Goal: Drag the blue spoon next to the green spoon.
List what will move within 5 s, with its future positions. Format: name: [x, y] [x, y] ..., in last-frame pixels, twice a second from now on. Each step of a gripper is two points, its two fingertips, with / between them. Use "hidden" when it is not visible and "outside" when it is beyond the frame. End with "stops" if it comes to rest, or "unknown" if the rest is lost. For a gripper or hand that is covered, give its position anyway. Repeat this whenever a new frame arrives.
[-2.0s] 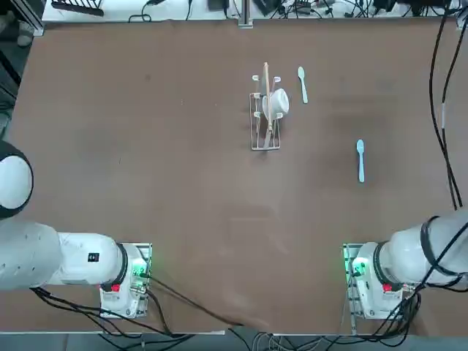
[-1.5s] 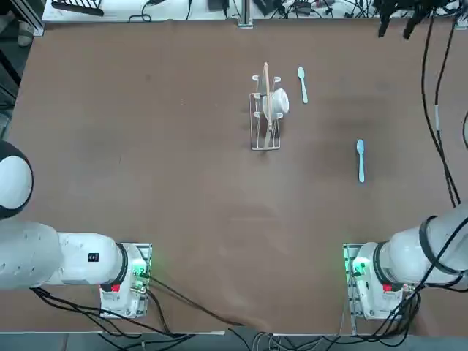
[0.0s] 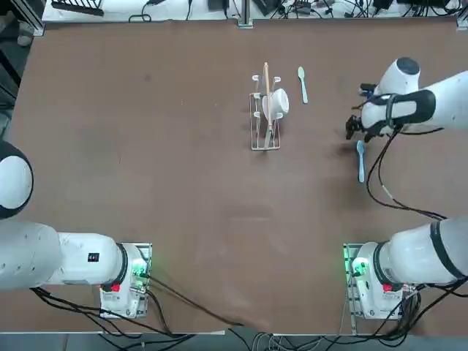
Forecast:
blue spoon: [361, 160] [361, 160] [361, 160] [361, 160] [361, 160] [361, 160] [361, 160] [359, 160] [359, 160] [357, 136] [356, 113]
right gripper: [348, 139]/[366, 142] [349, 146]/[367, 149] [350, 153]/[368, 156] [350, 155]/[366, 159] [351, 156]/[365, 160] [352, 157]/[363, 160] [355, 158]/[362, 160] [356, 159]/[361, 160] [356, 159]/[361, 160] [354, 134]/[360, 135] [353, 110]/[358, 110]

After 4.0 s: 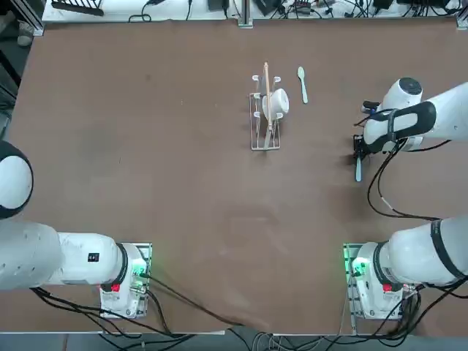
blue spoon: [359, 160] [357, 136] [356, 113] [352, 86] [347, 64] [339, 60] [331, 64] [326, 69] [321, 75] [316, 80] [316, 80]
right gripper: [356, 159]/[361, 160] [354, 134]/[360, 135] [353, 110]/[358, 110] [349, 83]/[355, 83] [343, 62]/[350, 62] [336, 58]/[342, 57] [327, 63]/[333, 62] [322, 68]/[329, 68] [318, 74]/[324, 73] [313, 79]/[319, 78] [311, 78]/[321, 77]

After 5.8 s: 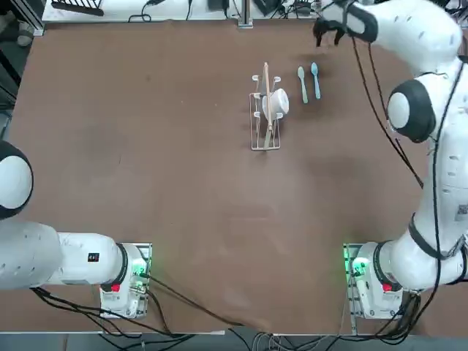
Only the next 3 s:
right gripper: [318, 46]/[336, 45] outside outside outside [396, 15]/[424, 20] [398, 14]/[427, 19] [400, 13]/[429, 18]

